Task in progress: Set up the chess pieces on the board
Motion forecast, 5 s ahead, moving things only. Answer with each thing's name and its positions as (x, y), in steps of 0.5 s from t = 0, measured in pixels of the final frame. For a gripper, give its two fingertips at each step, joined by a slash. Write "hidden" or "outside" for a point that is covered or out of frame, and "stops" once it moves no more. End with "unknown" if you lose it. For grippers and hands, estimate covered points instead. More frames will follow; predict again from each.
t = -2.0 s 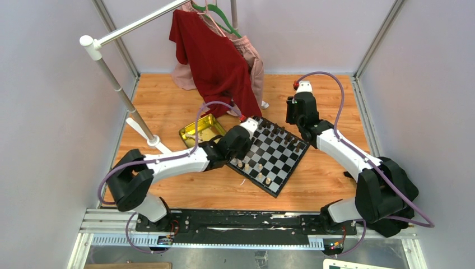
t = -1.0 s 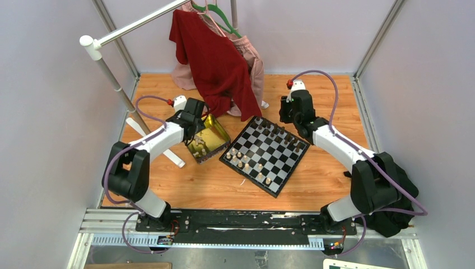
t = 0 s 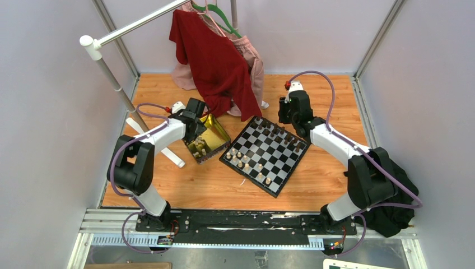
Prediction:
tall white chess piece: (197, 142) (197, 142) (198, 142) (198, 143) (198, 144) hidden hidden (229, 140) (232, 144) (236, 149) (239, 152)
left gripper: (194, 142)/(199, 140) (194, 143)/(200, 141) (195, 144)/(200, 142) (195, 145)/(200, 143) (197, 144)/(201, 142) (204, 137)/(208, 136) (211, 140)/(214, 138) (223, 146)/(226, 145) (229, 151)/(232, 149) (233, 154)/(236, 152) (236, 156)/(239, 154)
right gripper: (279, 122)/(284, 123) (279, 120)/(284, 122) (278, 120)/(283, 122) (278, 119)/(283, 121) (278, 118)/(283, 120) (277, 115)/(282, 119) (272, 113)/(277, 122) (265, 123)/(271, 131) (256, 131)/(262, 139) (246, 138)/(251, 145) (239, 143)/(244, 149)

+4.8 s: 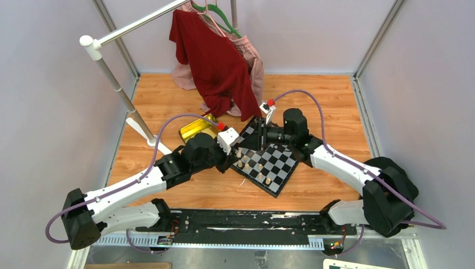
tall white chess piece: (238, 152) (239, 152) (240, 152) (248, 171) hidden hidden hidden hidden hidden hidden hidden
left gripper: (236, 157)/(239, 155) (235, 156)/(238, 153) (230, 156)/(234, 151) (219, 155)/(224, 151) (216, 155)/(221, 151) stops
right gripper: (240, 143)/(244, 149) (239, 144)/(243, 149) (239, 146)/(242, 149) (247, 167)/(250, 171) (249, 174)/(253, 177) (250, 174)/(254, 176) stops

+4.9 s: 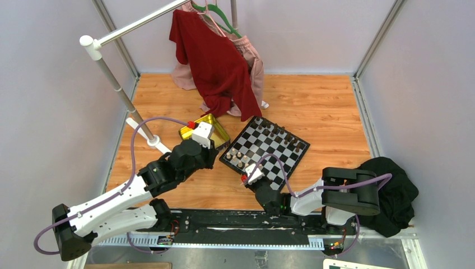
white chess pawn: hidden hidden hidden hidden (231, 146) (239, 148) stops
left gripper: (215, 155)/(219, 151) (215, 155)/(219, 151) (219, 153)/(223, 149) (223, 152)/(226, 148) (229, 147)/(231, 144) (238, 149)/(239, 146) stops
right gripper: (250, 172)/(256, 175) (250, 172)/(256, 175) (247, 173)/(253, 172) (244, 175)/(251, 170) (242, 170)/(251, 166) (243, 156)/(252, 150) (239, 157)/(247, 150) (239, 155)/(247, 148) (239, 153)/(246, 146) stops

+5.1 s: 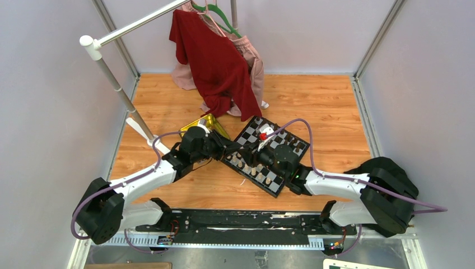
white chess pawn: (242, 147) (242, 147) (242, 147) (241, 147) (244, 142) hidden hidden hidden (252, 163) stops
left gripper: (240, 148)/(241, 145) (240, 148)/(241, 145) (240, 148)/(241, 145) (238, 152)/(242, 143) (230, 148)/(237, 140) (220, 148)/(227, 140) (216, 148)/(223, 140) (213, 148)/(220, 140) (213, 148)/(219, 140) (212, 148)/(219, 140) (210, 144)/(216, 136)
right gripper: (239, 151)/(244, 146) (240, 150)/(243, 146) (240, 149)/(243, 146) (240, 149)/(243, 146) (243, 145)/(246, 142) (260, 161)/(264, 160) (254, 159)/(258, 158) (250, 158)/(254, 157) (249, 161)/(254, 160) (249, 163)/(255, 160) (248, 153)/(255, 151)

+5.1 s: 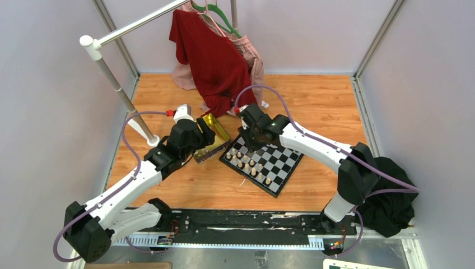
white chess pawn: (203, 151) (203, 151) (203, 151) (203, 150) (208, 143) (212, 137) (220, 133) (228, 133) stops
left gripper: (209, 143)/(215, 134) (201, 142)/(209, 135) (200, 147)/(207, 142) (200, 150)/(205, 147) (205, 144)/(208, 141) (209, 138)/(211, 135) (218, 134)/(219, 131) (226, 134)/(228, 131) stops
right gripper: (247, 149)/(255, 148) (251, 139)/(258, 138) (252, 135)/(259, 135) (253, 136)/(259, 137) (249, 139)/(257, 142) (246, 142)/(254, 147) (239, 143)/(247, 150) (230, 143)/(239, 151) (227, 143)/(236, 150) stops

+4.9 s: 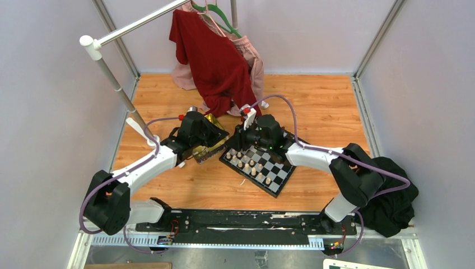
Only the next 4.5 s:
white chess pawn: (229, 135) (229, 135) (229, 135) (229, 135) hidden hidden hidden (255, 153) stops
left gripper: (228, 136)/(229, 133) (228, 136)/(229, 133) (228, 136)/(229, 133) (228, 136)/(229, 133) (227, 138)/(228, 135) (225, 138)/(227, 135) (244, 138)/(247, 136) (252, 151)/(255, 150) (254, 154)/(258, 154) (254, 151)/(261, 152)
right gripper: (225, 143)/(233, 149) (225, 143)/(232, 149) (225, 142)/(231, 147) (226, 141)/(230, 146) (227, 138)/(231, 143) (230, 138)/(235, 144) (257, 132)/(263, 143) (278, 128)/(284, 141) (286, 130)/(292, 143) (288, 131)/(293, 144)

